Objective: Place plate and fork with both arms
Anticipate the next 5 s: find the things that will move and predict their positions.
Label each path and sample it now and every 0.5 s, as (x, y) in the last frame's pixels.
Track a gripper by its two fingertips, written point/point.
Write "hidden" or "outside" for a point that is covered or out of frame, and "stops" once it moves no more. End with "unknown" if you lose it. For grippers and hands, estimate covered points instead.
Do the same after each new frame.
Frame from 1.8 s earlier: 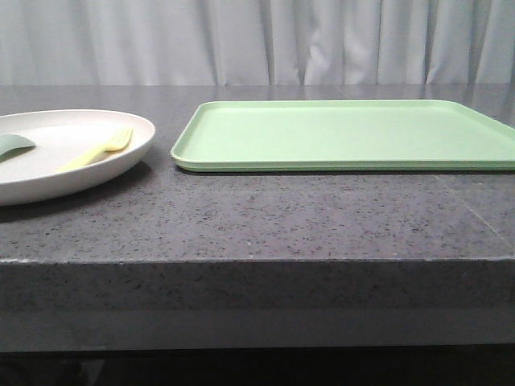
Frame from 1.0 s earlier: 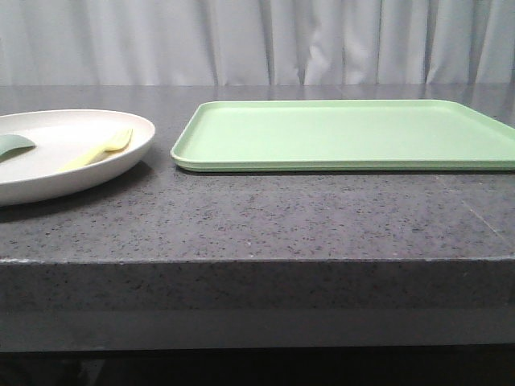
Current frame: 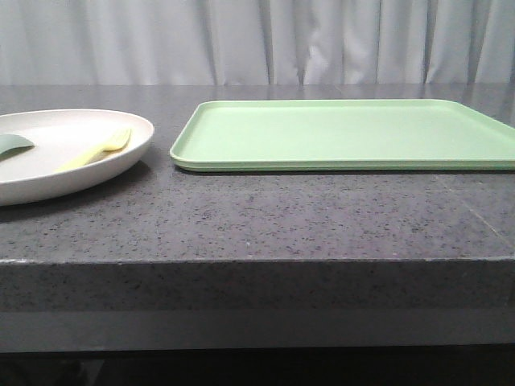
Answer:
white round plate: (58, 155) (58, 155) (58, 155) (58, 155) (58, 155) (58, 155) (51, 155) (53, 154) (101, 98) (184, 63) (286, 94)
yellow plastic fork: (97, 151) (97, 151) (97, 151) (97, 151) (97, 151) (96, 151) (88, 152) (87, 152) (151, 99) (244, 68) (335, 98)
grey-green plastic spoon: (6, 147) (6, 147) (6, 147) (6, 147) (6, 147) (6, 147) (4, 146) (6, 142) (60, 90) (147, 59) (245, 92)
robot's left gripper: outside outside outside outside outside outside outside outside outside (77, 47)/(79, 46) (250, 89)/(252, 88)

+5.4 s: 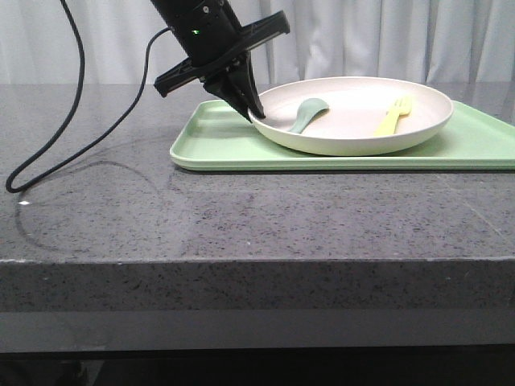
robot's left gripper: (251, 112)/(252, 111) (241, 92)/(266, 78) outside outside outside outside outside outside stops
robot's right gripper: outside outside outside outside outside outside outside (402, 31)/(458, 51) (366, 90)/(417, 104) (357, 112)/(407, 124) (369, 118)/(397, 125)

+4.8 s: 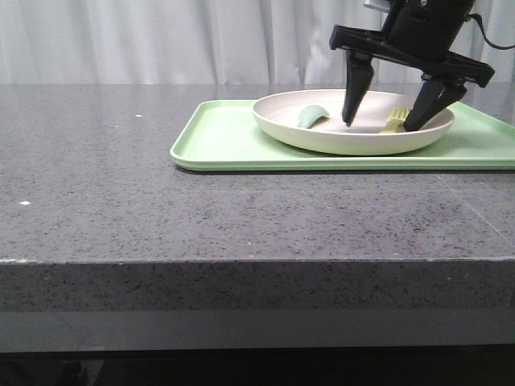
yellow plastic fork: (394, 123) (386, 109) (418, 52) (463, 86) (470, 121) (468, 133) stops
robot's right gripper: (359, 113)/(406, 125) (378, 122)/(386, 124) (415, 37)/(423, 40) (472, 87)/(481, 88) (466, 115)/(479, 116) (466, 103)/(490, 105) outside outside outside outside outside

